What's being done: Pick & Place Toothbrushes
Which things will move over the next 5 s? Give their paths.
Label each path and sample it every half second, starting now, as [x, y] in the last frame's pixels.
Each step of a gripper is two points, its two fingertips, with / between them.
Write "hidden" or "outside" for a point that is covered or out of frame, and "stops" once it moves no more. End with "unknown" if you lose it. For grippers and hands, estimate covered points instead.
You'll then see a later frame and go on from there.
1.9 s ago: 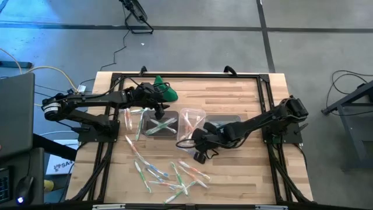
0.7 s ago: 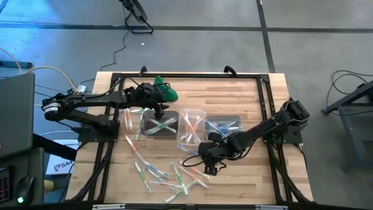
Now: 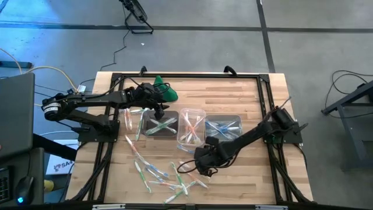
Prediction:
blue toothbrush: [192, 152] [192, 152] [192, 153] [193, 155] [214, 137] [223, 127] [224, 124] [221, 127] stops
robot's right gripper: [202, 158]/[203, 153] [202, 158]/[203, 153] [202, 158]/[203, 156] [205, 159]/[205, 159] [214, 147]/[214, 147] [238, 133]/[239, 132] [237, 130]/[238, 130] [235, 129]/[236, 129] [233, 129]/[235, 124] [237, 131]/[238, 129] [225, 149]/[225, 149]

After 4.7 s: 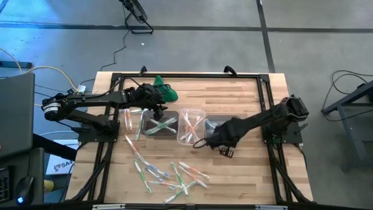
robot's left gripper: [166, 103]/[167, 108] [167, 109]/[168, 113] [168, 130]/[168, 131] [165, 143]/[165, 143] [165, 142]/[165, 142] [165, 143]/[165, 143] [165, 147]/[165, 147] [152, 146]/[152, 146] [140, 145]/[140, 145] [137, 145]/[135, 151] [138, 148]/[137, 154]
robot's right gripper: [233, 139]/[234, 138] [217, 148]/[217, 148] [210, 144]/[210, 144] [203, 138]/[203, 137] [210, 127]/[210, 127] [214, 126]/[214, 126] stops

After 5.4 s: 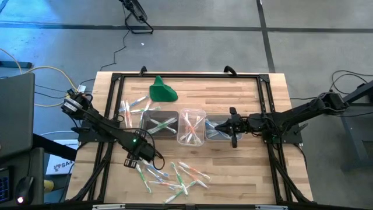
orange toothbrush: hidden hidden hidden hidden hidden [129, 153] [129, 152] hidden hidden [162, 143] [172, 135]
dark gray container: [160, 124] [160, 124] [160, 124] [160, 124] [156, 130] [153, 135] stops
robot's left gripper: [138, 148]/[136, 154] [138, 148]/[136, 154] [138, 149]/[136, 155] [137, 149]/[135, 155] [135, 155]/[134, 157] [135, 156]/[134, 156] [136, 153]/[136, 154] [146, 152]/[146, 153] [164, 141]/[164, 142] [163, 128]/[163, 129] [177, 125]/[177, 125]

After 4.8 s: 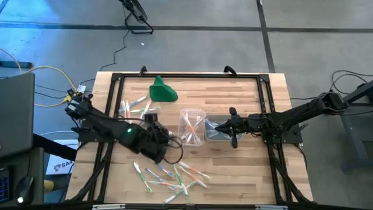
orange toothbrush: [161, 143] [187, 123] [193, 117] [192, 123] stops
robot's left gripper: [164, 129]/[164, 129] [191, 119]/[191, 120] [194, 110]/[194, 110] [192, 119]/[192, 119] [190, 120]/[190, 120] [189, 115]/[192, 119] [187, 114]/[188, 115] [170, 141]/[170, 141] [155, 159]/[155, 159] [155, 164]/[155, 164] [153, 158]/[153, 158]
robot's right gripper: [215, 129]/[215, 129] [215, 128]/[215, 128] [214, 129]/[214, 129] [213, 131]/[213, 131] [213, 131]/[213, 131] [213, 132]/[213, 132] [213, 135]/[213, 135] stops

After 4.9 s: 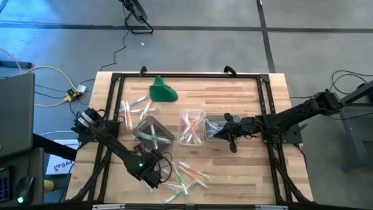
dark gray container: [153, 135] [154, 132] [154, 129] [154, 126] [154, 124] [154, 124] [154, 124] [154, 124] [154, 124] [155, 124] [159, 125]
robot's left gripper: [152, 158]/[152, 158] [157, 154]/[157, 154] [165, 148]/[165, 148] [170, 141]/[170, 141] [174, 139]/[174, 139] [179, 137]/[179, 137] [170, 132]/[170, 132] [168, 126]/[168, 126] [167, 127]/[167, 127] [169, 130]/[169, 130] [174, 132]/[174, 132]

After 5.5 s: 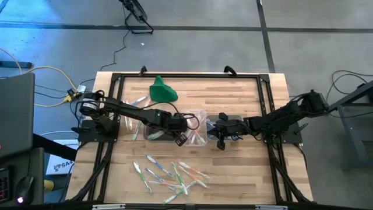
robot's left gripper: [180, 132]/[180, 132] [179, 132]/[179, 132] [175, 127]/[175, 127] [172, 133]/[172, 133] [167, 152]/[167, 152] [172, 157]/[172, 157] [179, 160]/[179, 160] [187, 156]/[187, 159] [193, 153]/[193, 157] [194, 160]/[192, 167] [194, 163]/[193, 169]
robot's right gripper: [207, 132]/[207, 132] [207, 132]/[207, 132] [209, 131]/[209, 131] [214, 131]/[214, 131] [215, 134]/[215, 134] [215, 134]/[215, 134] [217, 133]/[217, 133] stops

